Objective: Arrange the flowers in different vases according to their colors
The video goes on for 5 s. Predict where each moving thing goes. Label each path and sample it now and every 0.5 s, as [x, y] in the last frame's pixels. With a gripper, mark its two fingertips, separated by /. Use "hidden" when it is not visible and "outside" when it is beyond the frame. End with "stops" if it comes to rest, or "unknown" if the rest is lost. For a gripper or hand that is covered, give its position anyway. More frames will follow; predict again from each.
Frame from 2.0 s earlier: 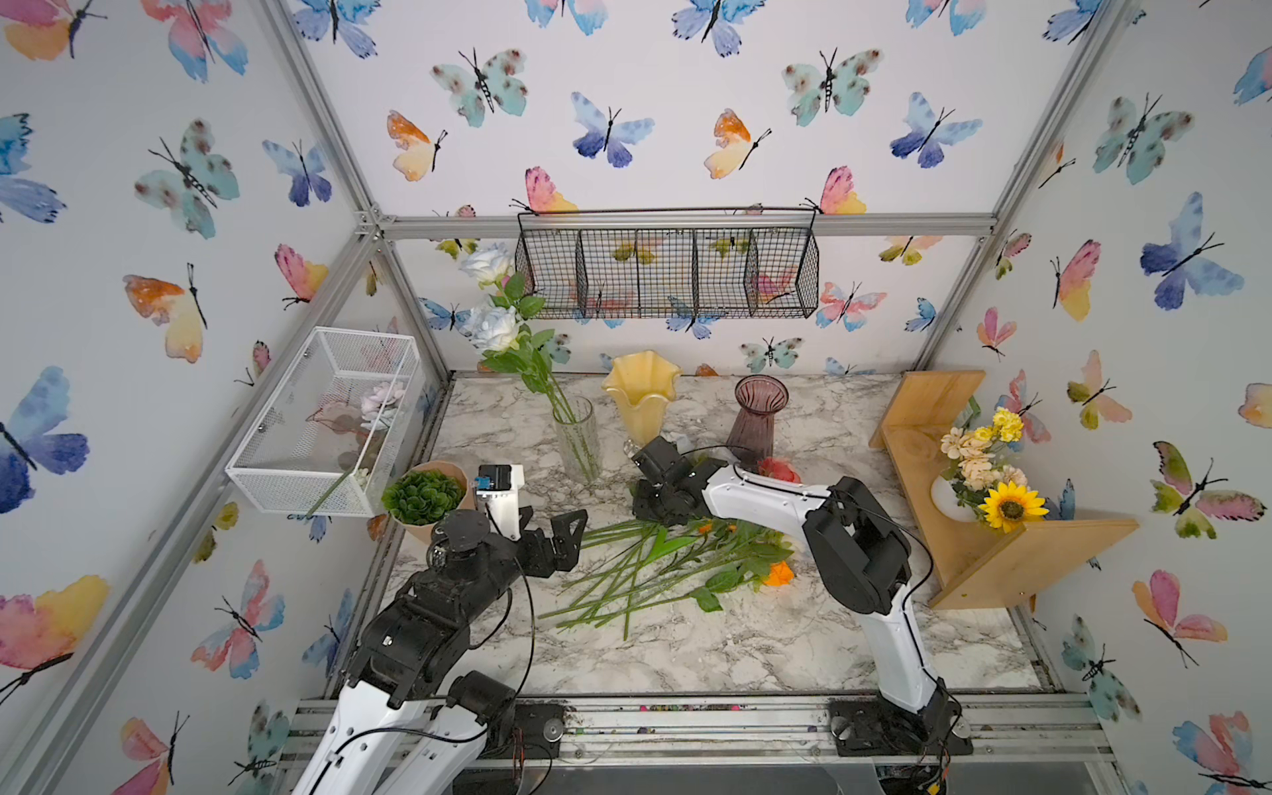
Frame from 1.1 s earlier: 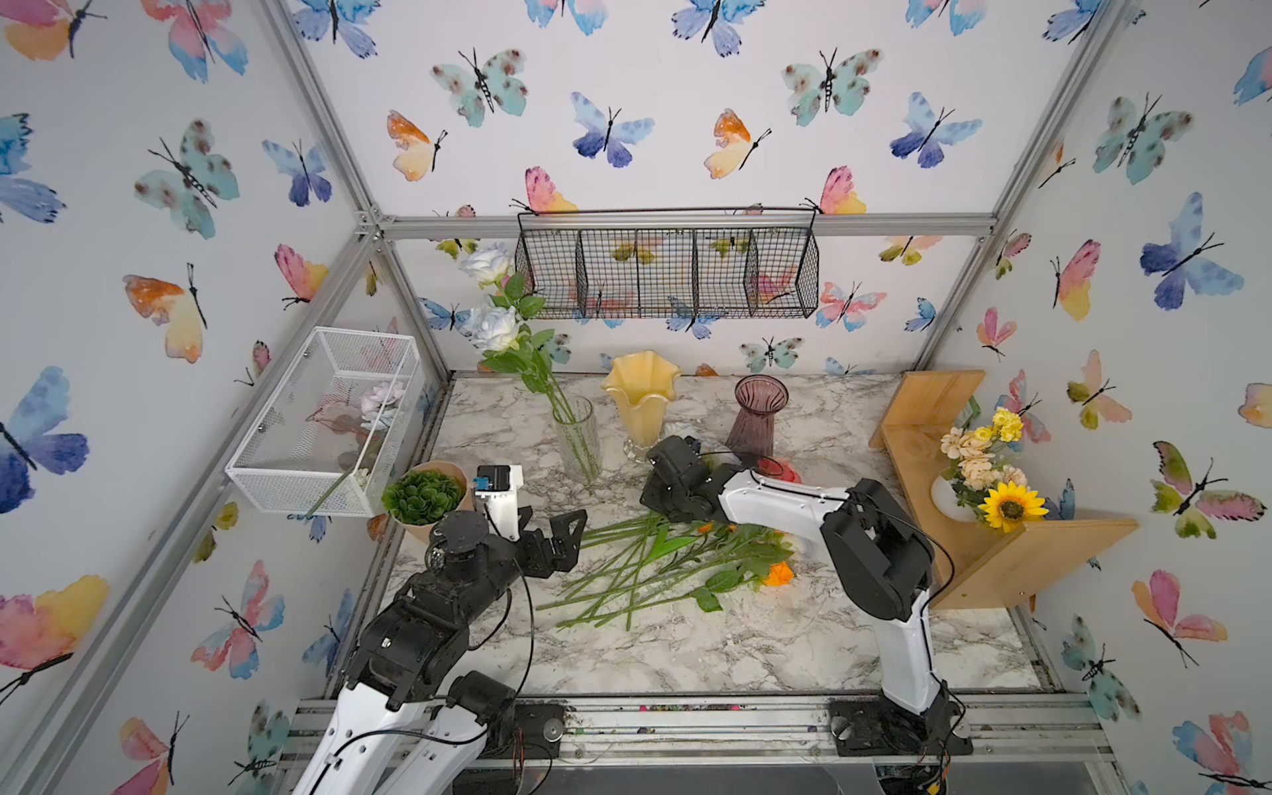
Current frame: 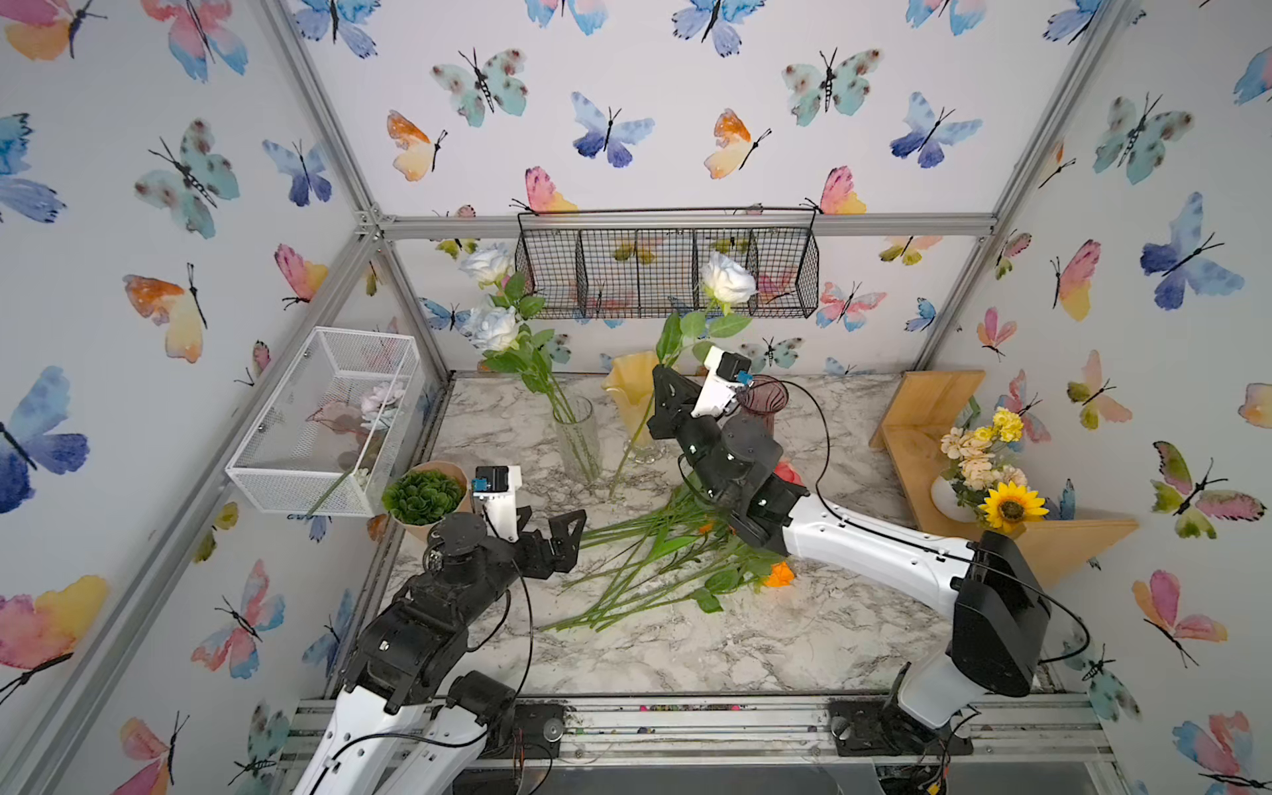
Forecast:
white rose: [682, 364] [612, 296] [590, 331] [567, 367] stops
left gripper: [584, 513]/[574, 551] [584, 513]/[574, 551] [585, 513]/[575, 551] [586, 513]/[576, 551] [586, 513]/[576, 551] [601, 513]/[591, 548] [649, 514]/[643, 548] [682, 511]/[677, 545] [688, 509]/[685, 538] [687, 509]/[689, 528] [684, 501]/[688, 509]
right gripper: [658, 370]/[666, 374] [584, 310]/[592, 310] [568, 345]/[576, 344] [552, 381]/[560, 379] [560, 381]/[577, 397] [641, 391]/[652, 435] [731, 452]/[732, 490] [760, 482]/[756, 516] [764, 485]/[765, 518] [769, 487]/[778, 519] [777, 487]/[787, 519]

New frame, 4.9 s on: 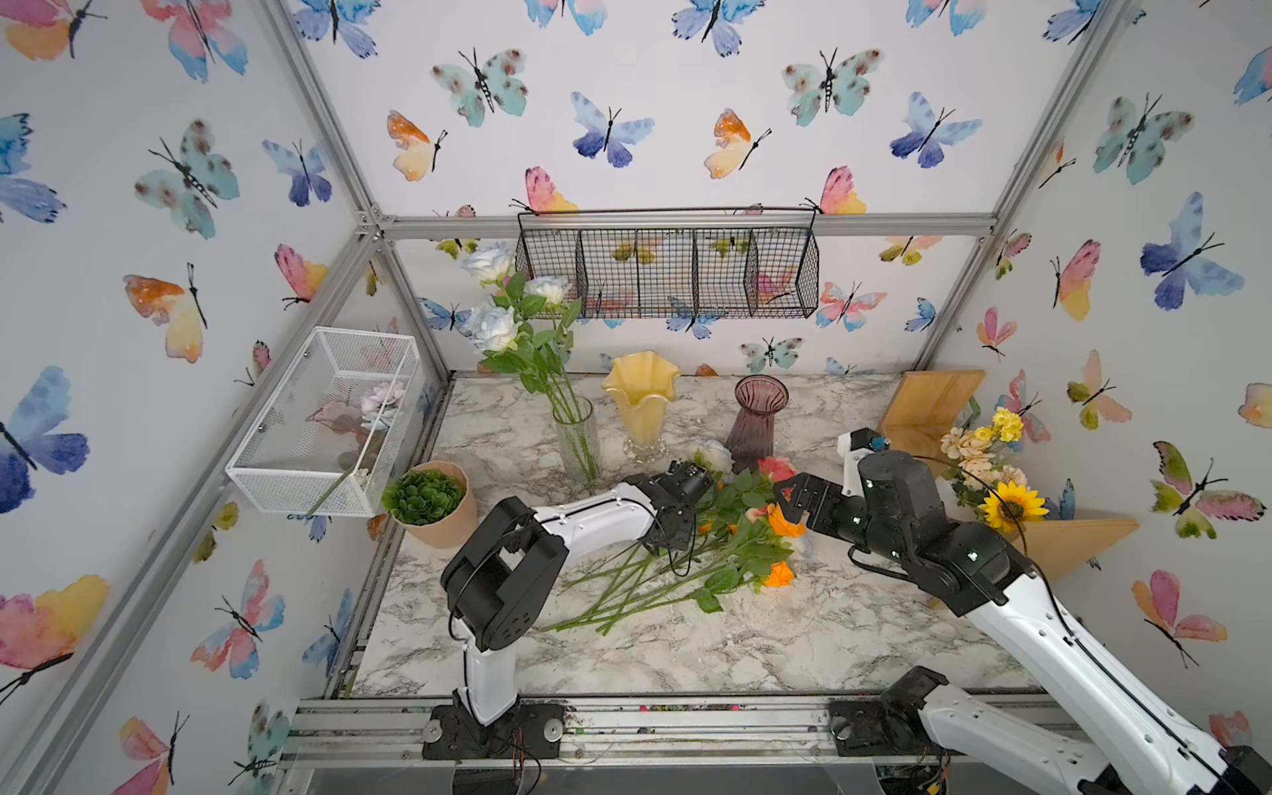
white rose: [674, 517] [682, 487] [680, 414] [585, 284] [545, 242] [543, 240] [547, 282] [559, 326] [583, 362] stops
left gripper: [684, 509]/[688, 517] [686, 479]/[690, 486] [674, 427]/[680, 432] [581, 351]/[588, 355] [552, 305]/[560, 305] [549, 288]/[556, 288] [551, 314]/[559, 314] [566, 334]/[576, 334] [568, 347]/[591, 341] [595, 403]/[619, 396] [637, 482]/[652, 495]
right gripper: [775, 487]/[785, 519] [783, 486]/[795, 518] [797, 477]/[810, 513] [823, 461]/[832, 505] [835, 459]/[840, 506] [829, 461]/[833, 507] [823, 461]/[829, 507] [825, 463]/[829, 509] [826, 464]/[832, 510] [804, 475]/[813, 515] [771, 497]/[775, 529]

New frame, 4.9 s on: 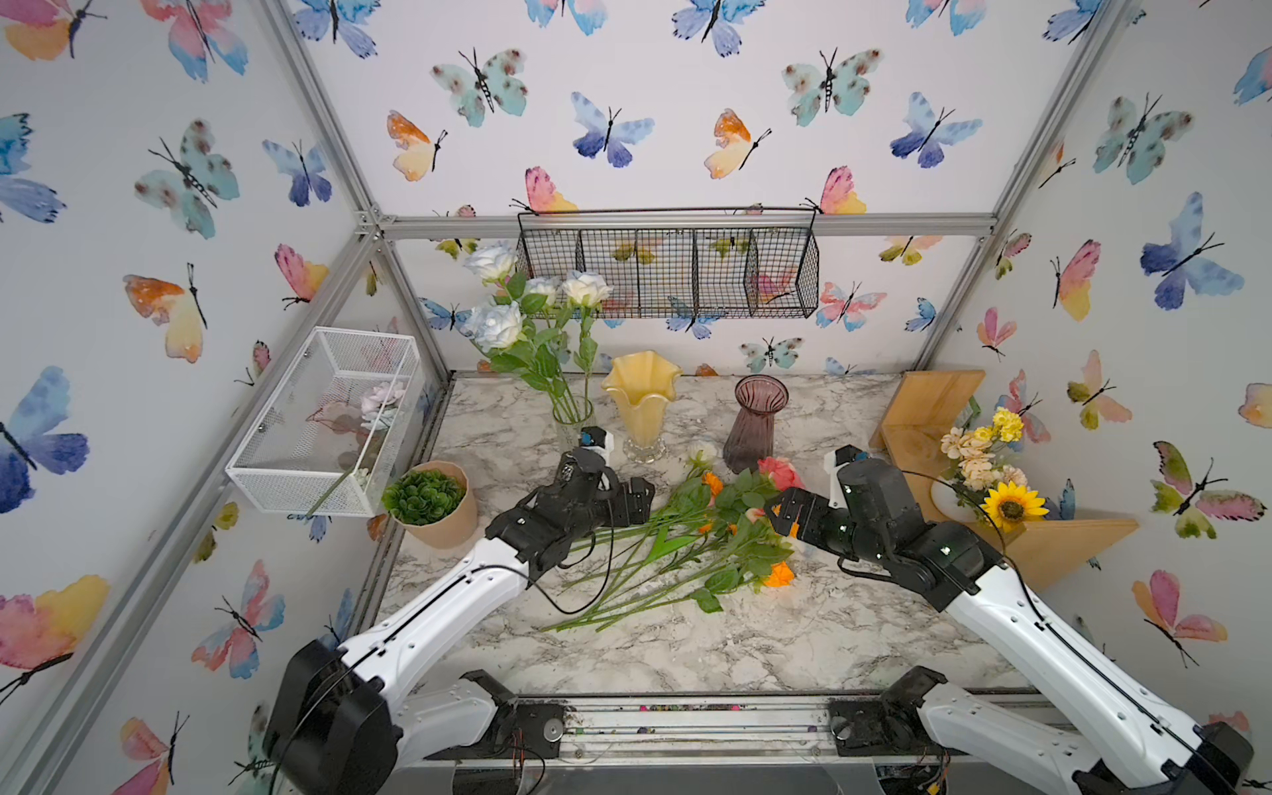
cream white rose: [660, 527] [660, 527] [660, 527] [660, 525] [661, 518] [671, 490] [682, 397] [644, 278] [535, 246] [543, 272] [555, 316]
left gripper: [636, 479]/[652, 491] [640, 501]/[654, 519] [651, 495]/[663, 517] [659, 496]/[670, 516] [665, 500]/[671, 508] [670, 480]/[676, 486] [671, 422]/[677, 428] [626, 358]/[634, 362] [553, 324]/[560, 324] stops
right gripper: [771, 497]/[775, 529] [767, 501]/[773, 531] [763, 503]/[769, 531] [763, 503]/[769, 531] [764, 502]/[771, 531] [772, 500]/[782, 530] [785, 496]/[798, 529] [803, 491]/[815, 531] [811, 487]/[819, 529] stops

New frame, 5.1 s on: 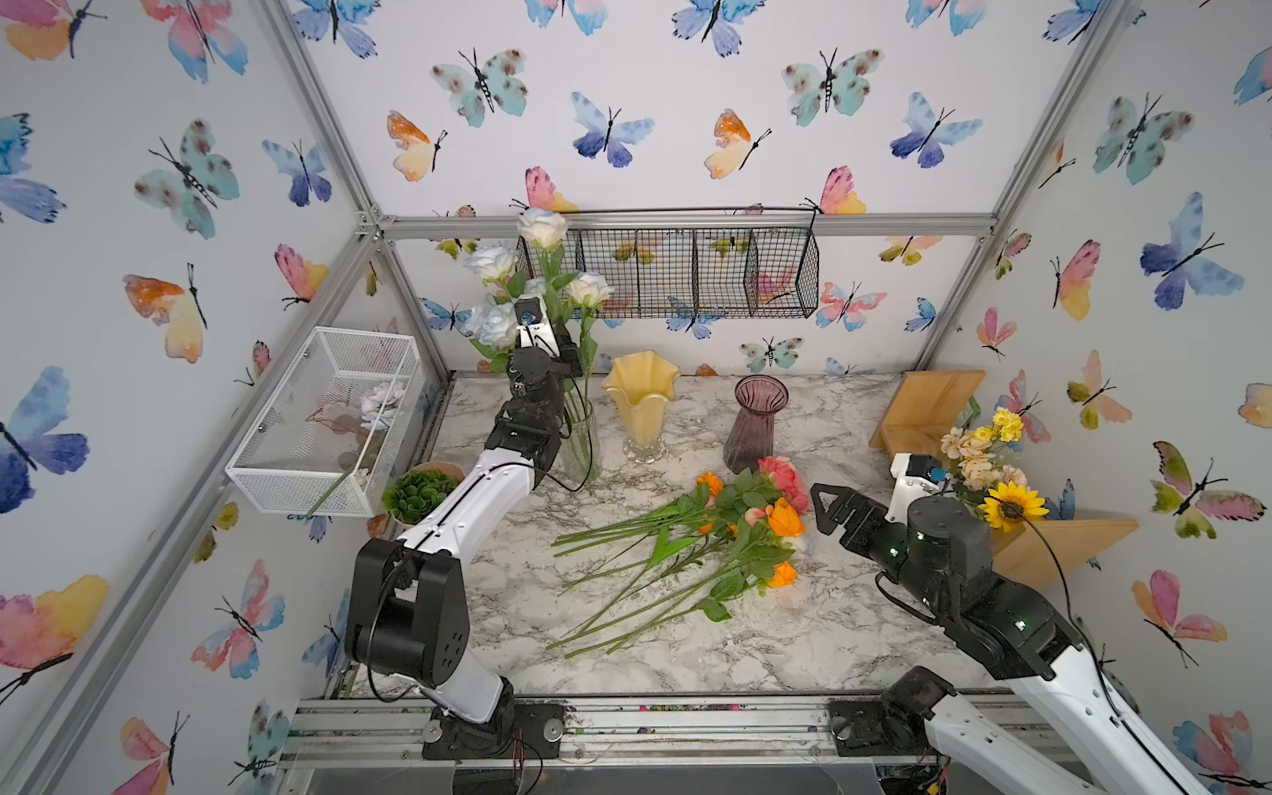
cream white rose: [556, 322] [568, 348] stops
left gripper: [559, 332]/[566, 332] [553, 329]/[575, 330] [553, 349]/[580, 345] [558, 414]/[584, 407] [574, 481]/[600, 483] [593, 512]/[616, 517] [601, 521]/[623, 527] stops
right gripper: [813, 487]/[821, 529] [810, 488]/[819, 529] [798, 505]/[812, 540] [778, 538]/[796, 563] [762, 554]/[783, 578] [753, 537]/[770, 563] [750, 533]/[764, 561] [746, 536]/[759, 562] [738, 540]/[748, 557] [734, 541]/[740, 549] [730, 522]/[736, 528]

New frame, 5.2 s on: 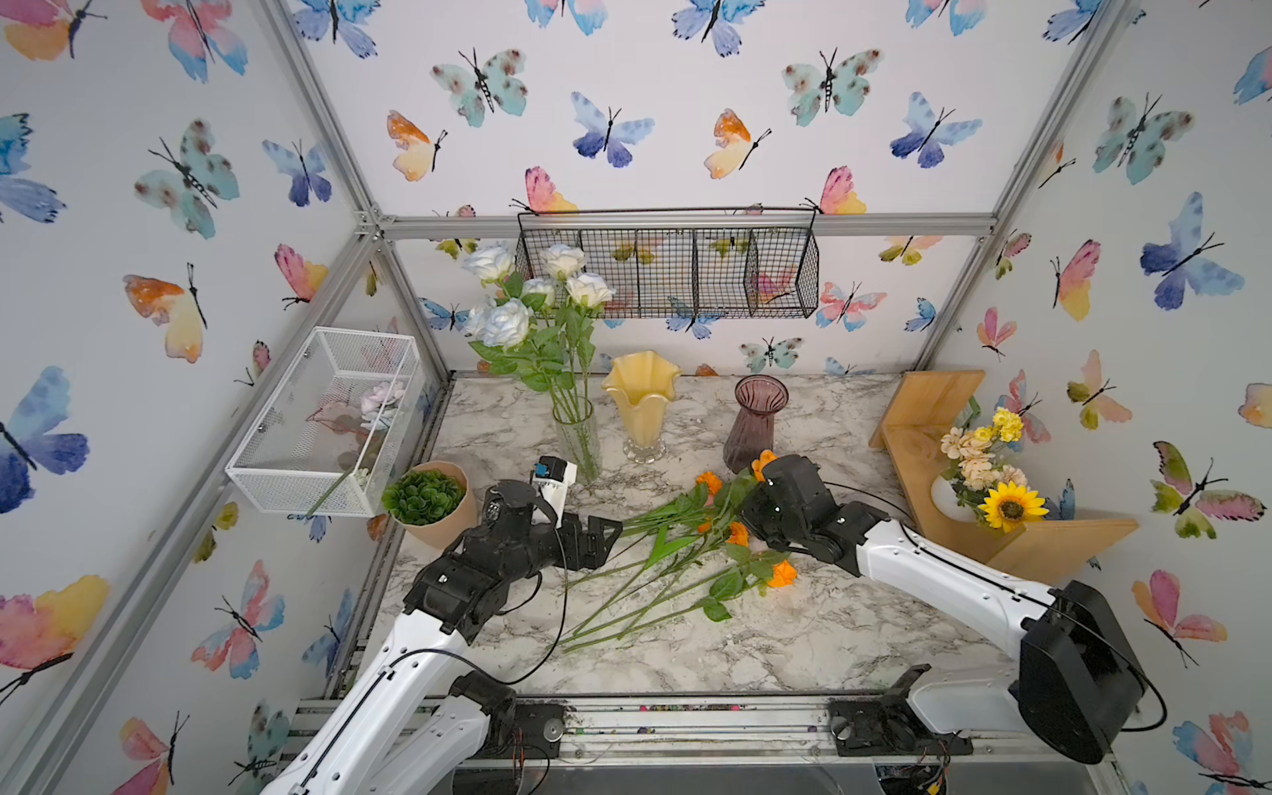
large orange rose: [721, 523] [759, 444] [800, 349] [847, 282] [851, 280] [816, 324] [800, 349] stops
right gripper: [735, 509]/[741, 515] [758, 452]/[764, 458] [784, 381]/[790, 387] [819, 328]/[825, 334] [824, 324]/[830, 330] [799, 354]/[805, 360] [785, 365]/[798, 373] [800, 399]/[812, 421] [796, 495]/[811, 519] [779, 540]/[797, 560] [758, 537]/[774, 561]

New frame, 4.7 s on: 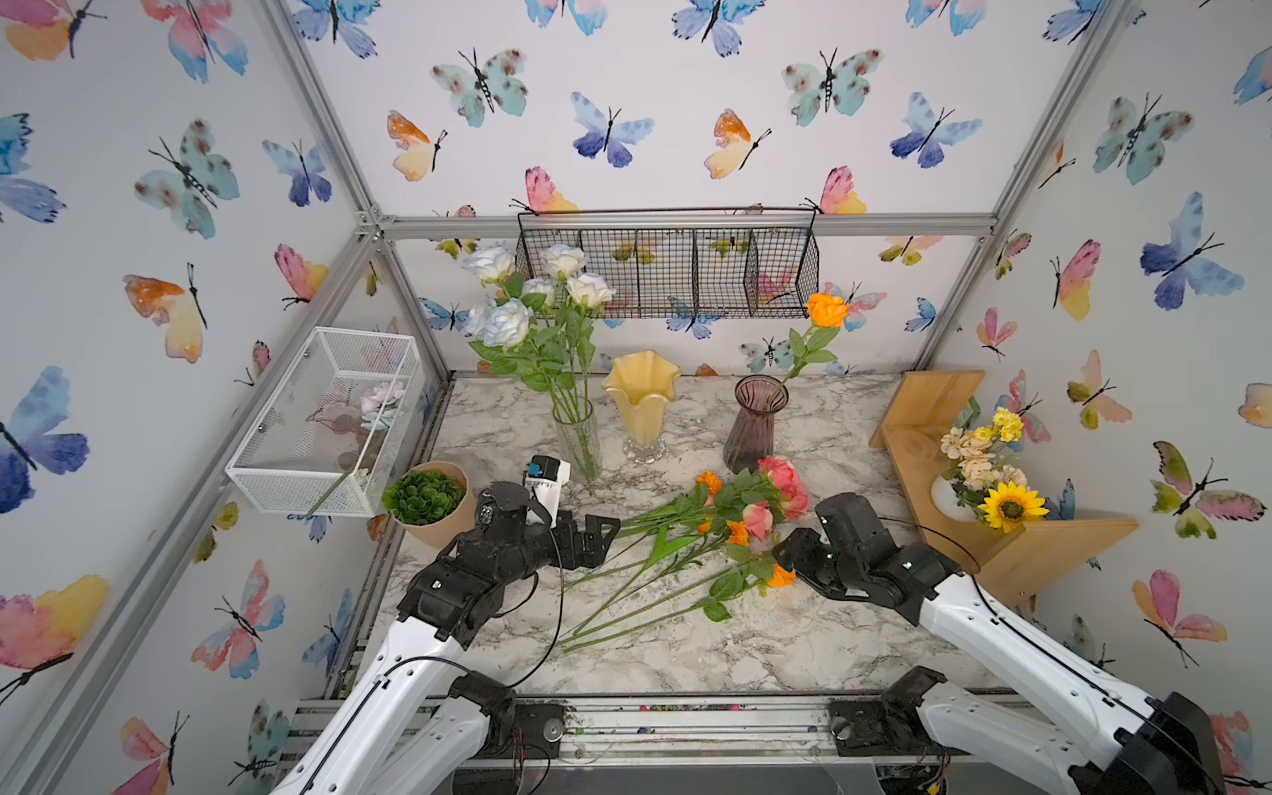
white rose: [712, 576] [712, 576] [712, 576] [712, 576] [712, 576] [712, 576] [712, 576] [712, 575] [713, 575] [724, 538] [739, 489]
left gripper: [598, 517]/[620, 523] [598, 517]/[620, 523] [598, 517]/[620, 523] [693, 587]/[687, 621] [712, 580]/[706, 616] [696, 574]/[692, 608] [698, 574]/[694, 606] [699, 577]/[699, 598] [701, 580]/[704, 590] [708, 551]/[713, 559] [715, 513]/[721, 521]
right gripper: [773, 551]/[791, 570] [747, 529]/[763, 555] [739, 527]/[753, 553] [771, 527]/[783, 554] [779, 531]/[791, 556] [779, 531]/[791, 556] [779, 531]/[791, 556] [784, 530]/[796, 556] [788, 529]/[800, 556] [795, 529]/[806, 556] [801, 529]/[811, 556]

